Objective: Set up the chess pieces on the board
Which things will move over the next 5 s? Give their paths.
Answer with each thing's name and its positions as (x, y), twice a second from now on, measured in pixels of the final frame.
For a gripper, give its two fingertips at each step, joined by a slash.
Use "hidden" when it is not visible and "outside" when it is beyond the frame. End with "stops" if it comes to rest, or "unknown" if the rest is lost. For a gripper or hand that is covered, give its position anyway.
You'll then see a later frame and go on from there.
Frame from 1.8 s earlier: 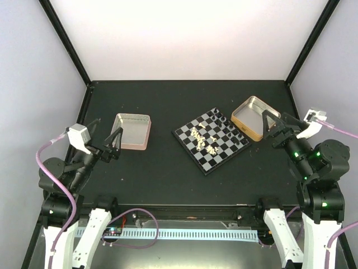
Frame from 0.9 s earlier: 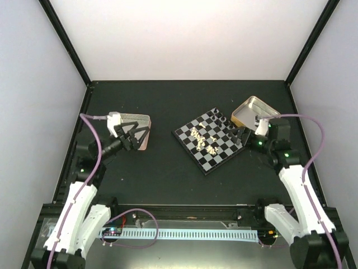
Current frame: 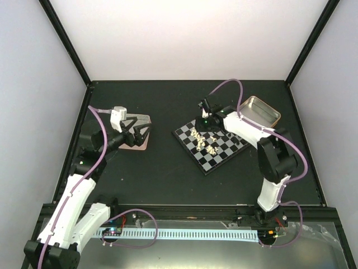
white chess rook: (195, 129) hidden hidden hidden hidden (179, 131) stops
left gripper: (137, 118)/(151, 124) (133, 118)/(149, 125) stops
right gripper: (196, 131)/(199, 126) (192, 130)/(196, 128) (192, 130)/(195, 128) (187, 128)/(190, 126) (178, 131)/(181, 128) (177, 131)/(181, 129) (177, 131)/(181, 129) (180, 131)/(185, 129) (192, 134)/(197, 131) (194, 143)/(199, 140) (196, 149)/(200, 146)

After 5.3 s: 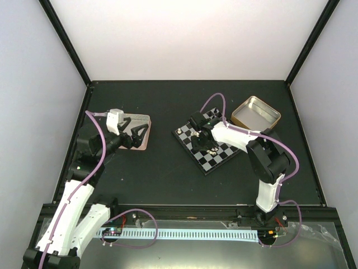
tall white chess piece: hidden hidden (194, 136) (185, 135) (183, 137) (183, 139) (184, 141) (188, 146) hidden hidden (195, 149)
left gripper: (130, 118)/(148, 124) (132, 119)/(149, 126) (144, 122)/(155, 128) (168, 131)/(170, 134) (176, 133)/(176, 136) (180, 134)/(180, 137) (184, 136)/(183, 140) (189, 143)/(187, 147) (193, 147)/(190, 151) (199, 145)/(195, 149) (197, 146)/(194, 149)
right gripper: (196, 149)/(200, 146) (196, 149)/(200, 146) (196, 144)/(198, 140) (185, 141)/(186, 138) (183, 142)/(185, 139) (184, 143)/(185, 140) (194, 146)/(195, 141) (227, 151)/(228, 140) (222, 153)/(223, 143) (223, 153)/(224, 142) (227, 150)/(229, 138)

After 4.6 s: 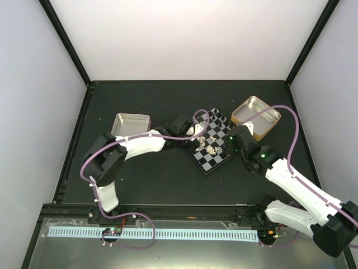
left gripper: (199, 146)/(195, 149) (197, 146)/(193, 149) (197, 146)/(192, 150) (198, 147)/(193, 150) (197, 147)/(194, 151) (197, 147)/(192, 152) (197, 148)/(192, 153) (197, 148)/(191, 154) (182, 135)/(177, 140) (171, 125)/(168, 129) (174, 125)/(171, 129)
right gripper: (224, 152)/(225, 141) (228, 149)/(231, 137) (234, 150)/(236, 138) (232, 150)/(233, 138) (229, 150)/(231, 137) (228, 151)/(229, 138) (228, 151)/(229, 139) (227, 151)/(229, 140) (218, 147)/(219, 137) (211, 143)/(212, 136) (210, 142)/(212, 137)

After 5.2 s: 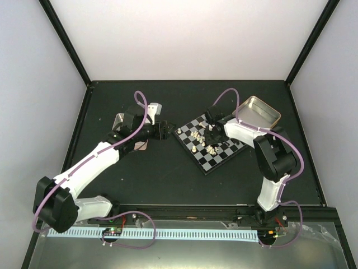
white chess bishop: hidden hidden (192, 133) (188, 137) (187, 138) (188, 138) (187, 137) hidden hidden hidden hidden
left gripper: (176, 125)/(173, 129) (178, 127)/(176, 131) (183, 131)/(182, 133) (186, 134)/(185, 136) (188, 136)/(188, 138) (189, 134)/(189, 137) (188, 134)/(186, 138) (187, 136)/(184, 140) (189, 138)/(185, 141) stops
right gripper: (210, 141)/(213, 137) (208, 138)/(210, 135) (193, 137)/(194, 134) (189, 140)/(190, 137) (187, 141)/(189, 138) (187, 142)/(192, 134) (212, 142)/(211, 130) (225, 144)/(225, 133) (226, 146)/(227, 135) (224, 147)/(226, 136) (221, 148)/(223, 137)

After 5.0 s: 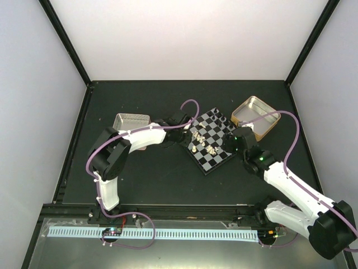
white chess pawn: (203, 144) (203, 144) hidden hidden hidden hidden hidden hidden (212, 162) stops
left gripper: (190, 138)/(185, 144) (183, 132)/(178, 142) (159, 129)/(155, 143) (155, 131)/(152, 146) stops
right gripper: (222, 148)/(224, 137) (212, 144)/(212, 135) (202, 145)/(204, 139) (201, 146)/(204, 142) (204, 147)/(207, 144) (208, 157)/(211, 154) (210, 164)/(213, 161) (209, 162)/(213, 158) (207, 154)/(211, 151) stops

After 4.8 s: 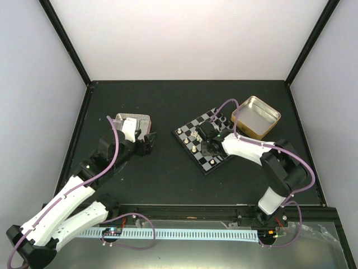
left gripper: (157, 133)/(153, 147) (157, 133)/(153, 147) (157, 133)/(153, 147) (157, 133)/(153, 147) (157, 133)/(153, 147) (157, 133)/(153, 147) (158, 133)/(153, 147) (160, 134)/(155, 147) (171, 138)/(165, 147) (185, 136)/(180, 142) (198, 131)/(194, 135)
right gripper: (209, 154)/(212, 151) (207, 155)/(210, 153) (206, 158)/(209, 155) (206, 158)/(210, 155) (207, 156)/(212, 153) (209, 154)/(214, 150) (210, 153)/(215, 150) (211, 153)/(215, 149) (211, 151)/(214, 148) (212, 145)/(215, 142) (208, 139)/(211, 136)

